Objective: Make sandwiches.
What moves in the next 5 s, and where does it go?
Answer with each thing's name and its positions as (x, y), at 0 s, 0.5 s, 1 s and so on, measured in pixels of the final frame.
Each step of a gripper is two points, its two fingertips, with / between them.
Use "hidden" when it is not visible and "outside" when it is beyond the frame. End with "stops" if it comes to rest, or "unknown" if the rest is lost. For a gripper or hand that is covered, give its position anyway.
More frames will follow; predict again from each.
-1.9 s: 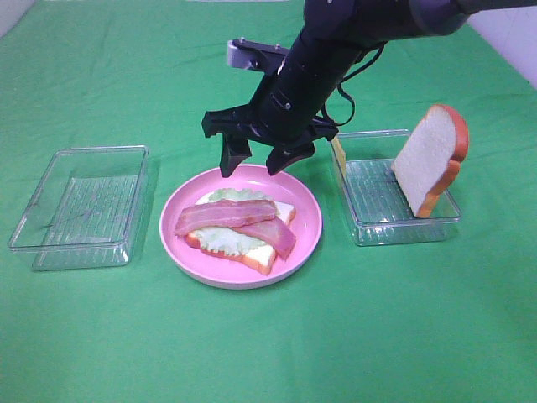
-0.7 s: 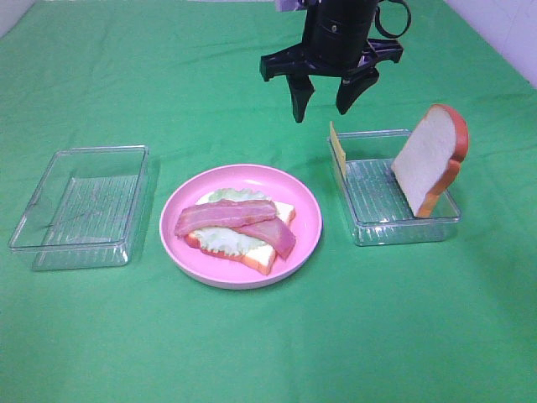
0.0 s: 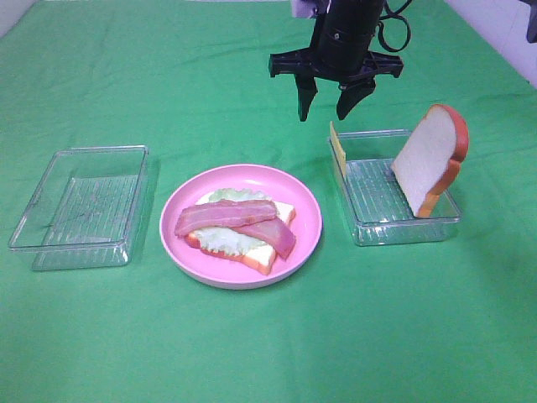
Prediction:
yellow cheese slice: (338, 154) (338, 154) (339, 155) (340, 152) (323, 132) (277, 137) (217, 164) (212, 199) (233, 211) (240, 218) (242, 220)
black robot gripper: (302, 121)/(341, 119) (313, 142)/(350, 138) (326, 151)/(345, 148) (333, 146)/(341, 144) (319, 121)/(326, 119) (274, 123)/(281, 123) (215, 145)/(221, 151) (208, 180)/(214, 186) (233, 186)/(259, 183) (261, 148)/(310, 142) (324, 96)/(385, 80)

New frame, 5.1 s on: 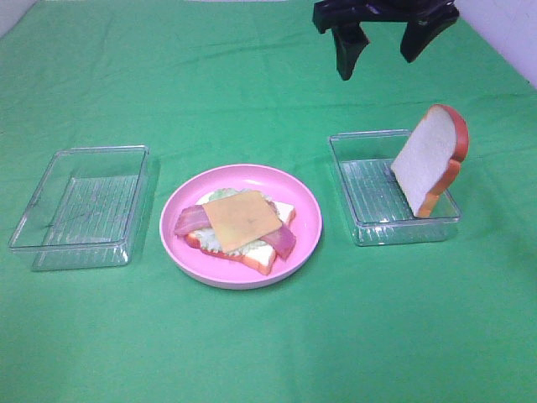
white bread slice: (430, 160) (430, 160) (430, 160) (430, 152) (409, 119) (335, 95) (256, 139) (222, 170) (224, 195) (231, 204) (237, 209)
black robot gripper: (345, 80)/(409, 61) (422, 91)/(486, 91) (421, 134)/(471, 133) (428, 144)/(460, 142) (422, 112)/(442, 111) (357, 85)/(378, 93) (276, 132)/(297, 143) (238, 164)/(258, 176) (238, 185)/(260, 200) (240, 190)/(276, 212) (266, 189)/(313, 207)

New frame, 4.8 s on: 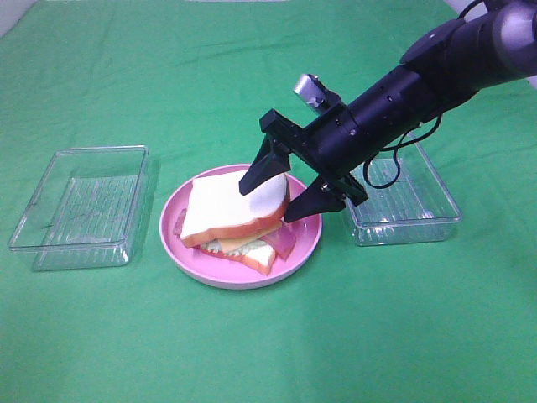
black robot gripper: (242, 193)/(286, 220) (290, 186)/(341, 194) outside outside outside outside outside outside outside outside outside

